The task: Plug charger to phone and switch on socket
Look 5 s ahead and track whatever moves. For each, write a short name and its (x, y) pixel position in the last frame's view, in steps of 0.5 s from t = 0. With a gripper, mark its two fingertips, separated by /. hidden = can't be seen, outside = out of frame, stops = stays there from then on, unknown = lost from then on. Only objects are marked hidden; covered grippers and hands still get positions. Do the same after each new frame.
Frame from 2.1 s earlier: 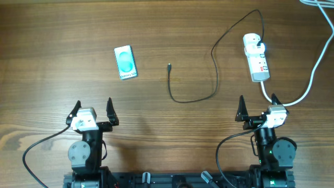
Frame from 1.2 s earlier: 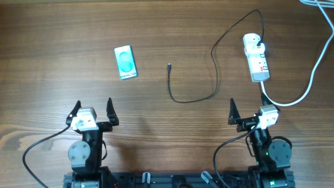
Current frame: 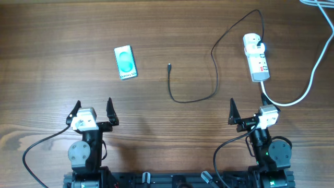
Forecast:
robot's left gripper: (81, 101)/(109, 98) (81, 101)/(109, 98) (81, 101)/(109, 98) (81, 101)/(109, 98) (81, 101)/(109, 98) (81, 101)/(109, 98) (84, 100)/(110, 97) (78, 63)/(96, 58) (92, 55)/(92, 55) (88, 62)/(115, 50) (104, 54)/(104, 54)

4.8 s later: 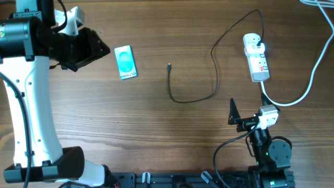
robot's left gripper: (98, 56)/(109, 51) (103, 56)/(106, 54) (89, 62)/(115, 48) (86, 59)/(111, 45) (91, 58)/(114, 45) (95, 62)/(117, 49) (97, 63)/(118, 51) (101, 69)/(121, 57) (104, 73)/(124, 61) (116, 69)/(138, 61) (115, 71)/(137, 64)

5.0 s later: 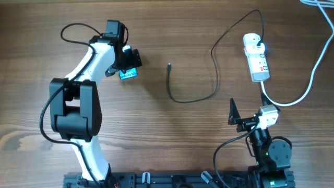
phone with cyan screen: (126, 62) (126, 62) (125, 62) (126, 62) (127, 62) (127, 62) (126, 62) (125, 62) (124, 62) (122, 63) (121, 68)
robot's left gripper: (115, 71)/(137, 64) (115, 73)/(136, 67) (115, 77)/(135, 71) (116, 69)/(136, 63) (117, 70)/(134, 64) (115, 68)/(136, 62) (116, 70)/(134, 65) (115, 81)/(133, 76) (114, 82)/(136, 76) (114, 66)/(131, 61) (115, 71)/(128, 67)

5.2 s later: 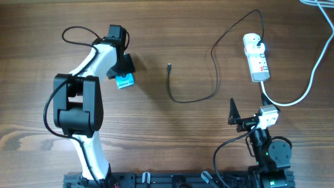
phone with cyan screen: (122, 71) (131, 82) stops
robot's left gripper: (117, 75)/(130, 72) (123, 86)/(144, 78) (123, 84)/(144, 76) (122, 83)/(142, 75) (119, 84)/(140, 75) (118, 81)/(140, 74) (119, 82)/(141, 77) stops

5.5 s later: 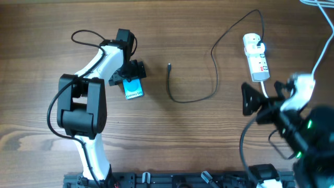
phone with cyan screen: (131, 82) (131, 82) (131, 82) (134, 84) (137, 86) (140, 88) (143, 90) (141, 90) (141, 90) (141, 90) (141, 87)
robot's left gripper: (119, 83)/(141, 78) (119, 82)/(141, 77) (120, 81)/(142, 76) (125, 80)/(139, 76) (126, 81)/(140, 78) (134, 85)/(147, 81) (136, 88)/(149, 83) (134, 87)/(147, 83) (135, 88)/(148, 83) (134, 88)/(150, 83) (133, 89)/(153, 82)
robot's right gripper: (244, 83)/(274, 82) (215, 68)/(237, 69) (186, 83)/(195, 83) (171, 91)/(191, 94) (159, 90)/(174, 89) (144, 94)/(158, 91) (138, 93)/(148, 91) (138, 93)/(144, 94) (141, 99)/(144, 100) stops

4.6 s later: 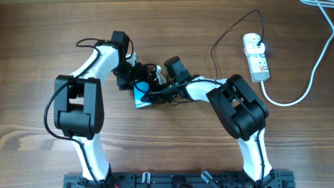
phone with cyan screen: (141, 90) (141, 86) (141, 81) (140, 74) (139, 67) (139, 64) (140, 67) (138, 72) (136, 76) (134, 76) (131, 77)
robot's left gripper: (134, 88)/(151, 82) (133, 89)/(153, 82) (142, 76)/(151, 65) (144, 62)/(146, 55) (144, 59)/(145, 56) (148, 59)/(148, 58) (149, 61)/(149, 61) (145, 71)/(145, 71) (137, 75)/(137, 74) stops
robot's right gripper: (142, 101)/(143, 101) (144, 98)/(144, 98) (142, 90)/(142, 90) (140, 84)/(140, 85) (139, 81)/(139, 81) (139, 77)/(139, 78) (138, 75)/(140, 80) (139, 77)/(141, 84) (161, 58)/(162, 65) (170, 56)/(173, 62) (174, 41)/(182, 47)

